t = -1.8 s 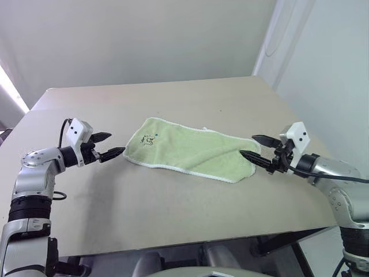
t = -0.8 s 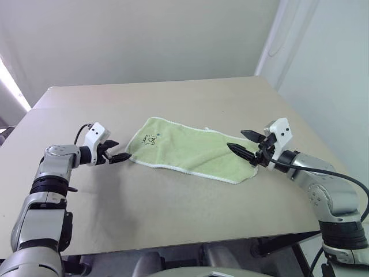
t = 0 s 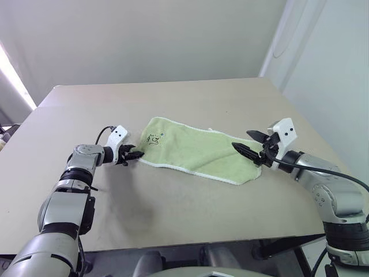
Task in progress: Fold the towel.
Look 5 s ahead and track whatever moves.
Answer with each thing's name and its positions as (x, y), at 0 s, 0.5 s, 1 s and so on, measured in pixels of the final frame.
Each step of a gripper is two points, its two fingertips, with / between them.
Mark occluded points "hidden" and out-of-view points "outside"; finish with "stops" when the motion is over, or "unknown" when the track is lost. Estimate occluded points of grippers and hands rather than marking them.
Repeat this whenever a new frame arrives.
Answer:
light green towel: (197, 151) (194, 151) (194, 151) (194, 151) (194, 150) (194, 150) (193, 150) (192, 139) (191, 114) (189, 89) (179, 143)
left gripper: (144, 154)/(136, 147) (132, 145)/(129, 142) (130, 142)/(128, 140) (132, 141)/(130, 140) (132, 141)/(131, 139) (133, 141)/(131, 140) (133, 140)/(131, 139) (130, 129)/(129, 127) (124, 102)/(123, 100) (119, 74)/(118, 73) (109, 154)/(108, 152)
right gripper: (232, 143)/(246, 132) (238, 174)/(250, 162) (235, 184)/(246, 173) (232, 187)/(243, 174) (236, 176)/(249, 164) (235, 177)/(247, 166) (232, 182)/(241, 173) (239, 162)/(242, 159) (248, 122)/(251, 119) (258, 81)/(260, 80) (247, 152)/(250, 149)

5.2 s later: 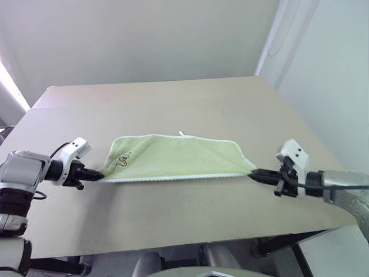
light green towel: (177, 159) (175, 172) (180, 166) (180, 163) (179, 162) (178, 162) (177, 160) stops
left gripper: (104, 176)/(103, 174) (95, 186)/(94, 185) (110, 159)/(109, 157) (115, 152)/(112, 148) (116, 150)/(109, 145) (116, 149)/(106, 141) (132, 152)/(122, 145) (136, 145)/(126, 138) (131, 151)/(122, 138) (138, 155)/(129, 143) (137, 156)/(128, 145)
right gripper: (248, 175)/(251, 171) (253, 192)/(256, 187) (249, 165)/(253, 161) (243, 158)/(249, 154) (237, 159)/(247, 152) (231, 160)/(244, 150) (220, 153)/(235, 147) (225, 149)/(240, 144) (239, 162)/(252, 158) (239, 167)/(250, 178) (238, 170)/(246, 182)

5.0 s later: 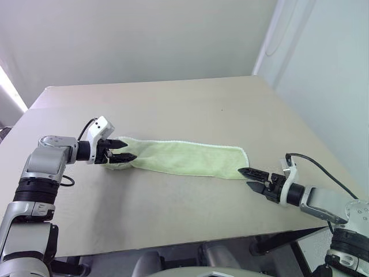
light green towel: (176, 158) (187, 157) (197, 156) (205, 157) (195, 159) (190, 159) (190, 159) (189, 159) (189, 160) (178, 158) (161, 159)
left gripper: (137, 156)/(128, 145) (137, 154)/(127, 143) (136, 153)/(126, 141) (136, 150)/(125, 140) (136, 150)/(126, 139) (137, 152)/(128, 143) (141, 154)/(135, 148) (146, 156)/(142, 153) (149, 158)/(146, 157) (136, 156)/(134, 155) (122, 151)/(120, 151)
right gripper: (238, 170)/(246, 182) (252, 163)/(259, 172) (267, 156)/(271, 161) (266, 152)/(268, 154) (221, 155)/(223, 156) (197, 153)/(200, 155) (194, 141)/(198, 144) (191, 129)/(195, 133) (196, 128)/(200, 132) (199, 138)/(202, 142) (201, 154)/(206, 156)

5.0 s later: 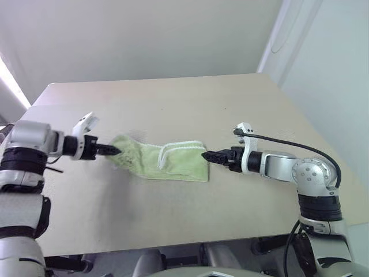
light green towel: (161, 159) (176, 159) (180, 161) (182, 161) (183, 161) (183, 161) (183, 162) (180, 162) stops
left gripper: (122, 151)/(120, 151) (171, 146)/(169, 145) (189, 159)/(187, 158) (183, 155)/(179, 149) (176, 147)/(169, 133) (176, 148)/(168, 129) (174, 172)/(170, 151) (160, 168)/(159, 147) (153, 161)/(151, 141) (152, 168)/(148, 146) (150, 173)/(146, 151)
right gripper: (201, 154)/(206, 156) (211, 157)/(226, 153) (214, 157)/(231, 154) (203, 157)/(219, 150) (188, 156)/(203, 144) (177, 158)/(190, 144) (181, 168)/(193, 153) (184, 159)/(197, 145) (182, 164)/(192, 145) (181, 174)/(187, 152) (180, 181)/(183, 158)

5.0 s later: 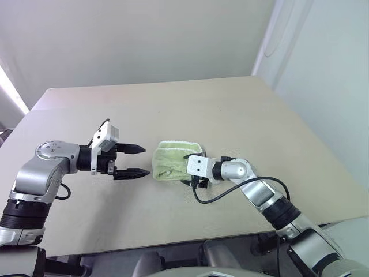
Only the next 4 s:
light green towel: (179, 161) (180, 160) (205, 134) (237, 122) (235, 149) stops
left gripper: (150, 173)/(146, 151) (149, 167)/(144, 147) (150, 165)/(145, 146) (152, 166)/(147, 147) (152, 166)/(147, 147) (150, 166)/(146, 148) (148, 166)/(144, 148) (149, 163)/(143, 146) (149, 157)/(142, 140)
right gripper: (180, 181)/(183, 158) (186, 170)/(187, 164) (212, 132)/(214, 128) (241, 127)/(243, 123) (233, 160)/(238, 154) (230, 137)/(245, 127) (225, 119)/(243, 112) (217, 145)/(230, 136) (221, 151)/(232, 137)

